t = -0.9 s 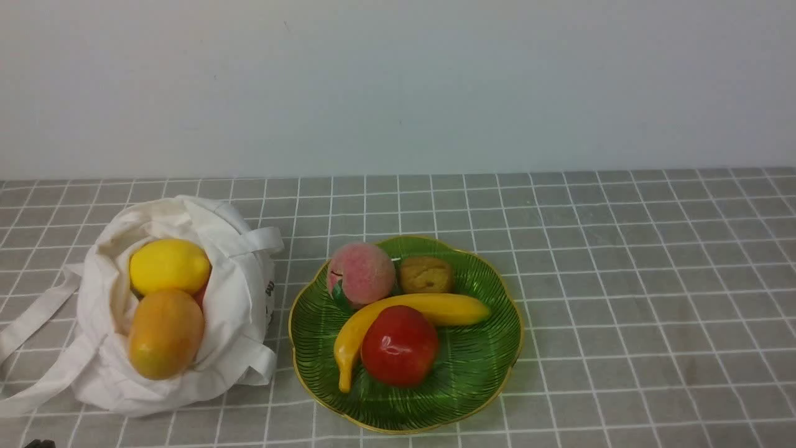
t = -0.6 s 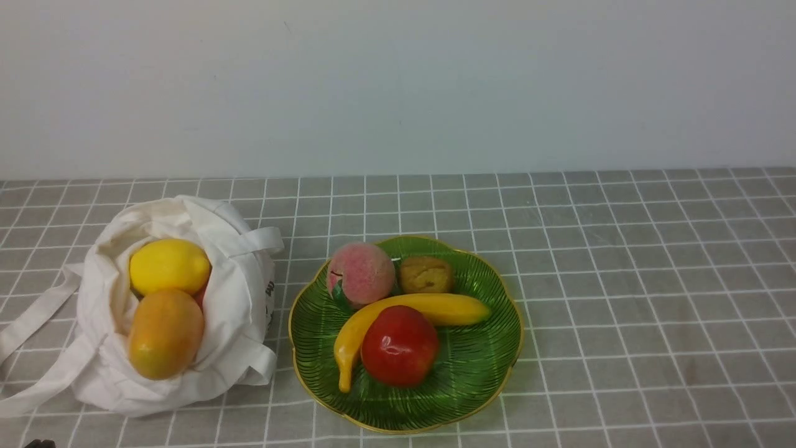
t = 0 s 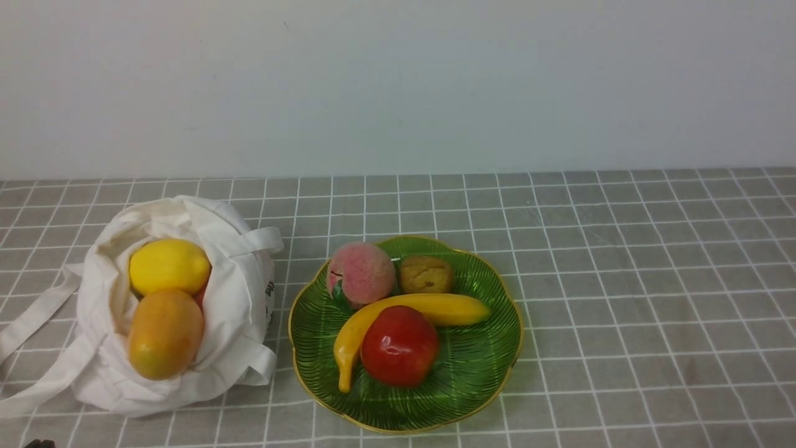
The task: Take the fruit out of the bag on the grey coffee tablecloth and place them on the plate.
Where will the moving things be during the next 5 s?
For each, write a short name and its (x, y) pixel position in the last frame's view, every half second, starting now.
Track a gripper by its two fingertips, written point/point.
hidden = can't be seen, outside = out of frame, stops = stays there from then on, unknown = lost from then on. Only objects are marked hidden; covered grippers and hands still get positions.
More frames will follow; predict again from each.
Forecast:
orange-yellow mango: (165, 333) (165, 333) (165, 333) (165, 333) (165, 333) (165, 333) (169, 341) (162, 279) (242, 277) (369, 322) (462, 357)
red apple: (399, 346) (399, 346) (399, 346) (399, 346) (399, 346) (399, 346) (399, 346) (399, 346) (393, 351) (384, 359) (380, 363)
robot's left gripper: outside (32, 397)/(32, 397) outside (135, 294)/(135, 294) (119, 301)/(160, 302) (116, 321)/(188, 323) (145, 334)/(193, 333) (121, 279)/(174, 279) (287, 262)/(332, 277) (439, 326)/(477, 348) (451, 316)/(497, 338)

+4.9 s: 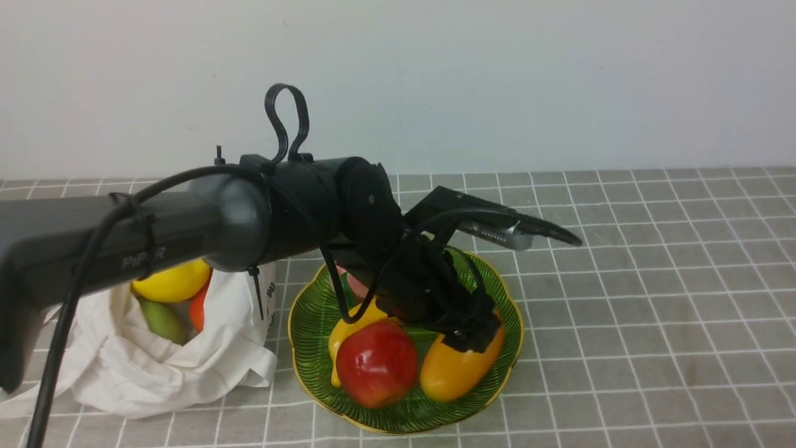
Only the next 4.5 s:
robot's left gripper: (444, 323)/(487, 345) (458, 266)/(467, 270) (240, 81)/(240, 81) (114, 279)/(114, 279) (91, 322)/(91, 322) (70, 439)/(70, 439) outside stops

